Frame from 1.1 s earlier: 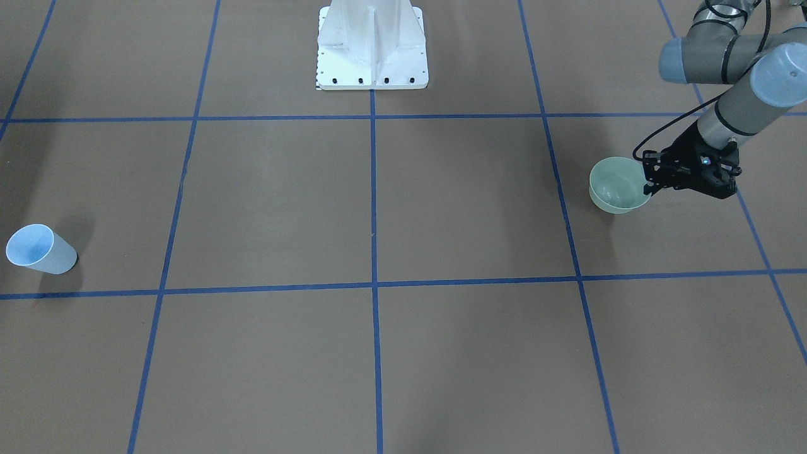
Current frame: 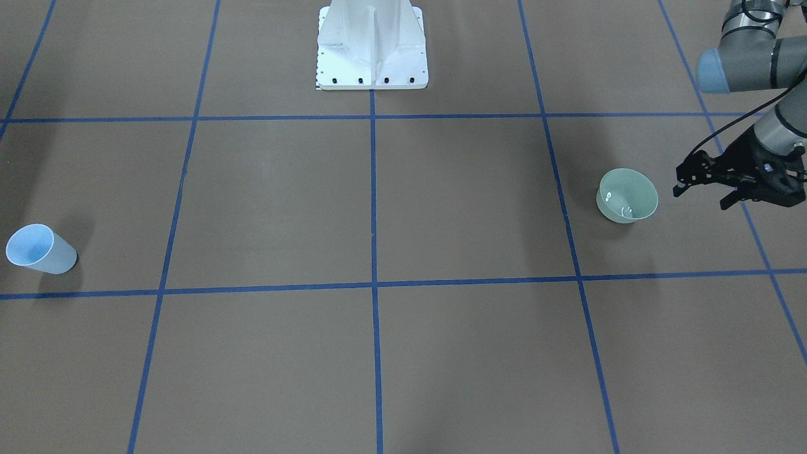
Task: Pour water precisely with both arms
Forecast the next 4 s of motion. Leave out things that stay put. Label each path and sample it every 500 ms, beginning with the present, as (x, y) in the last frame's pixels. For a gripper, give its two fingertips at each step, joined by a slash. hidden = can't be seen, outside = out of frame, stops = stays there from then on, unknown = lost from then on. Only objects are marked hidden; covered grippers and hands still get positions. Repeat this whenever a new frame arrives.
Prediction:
robot's left gripper: (720, 208)/(678, 196) outside/(790, 185) outside outside outside outside stops

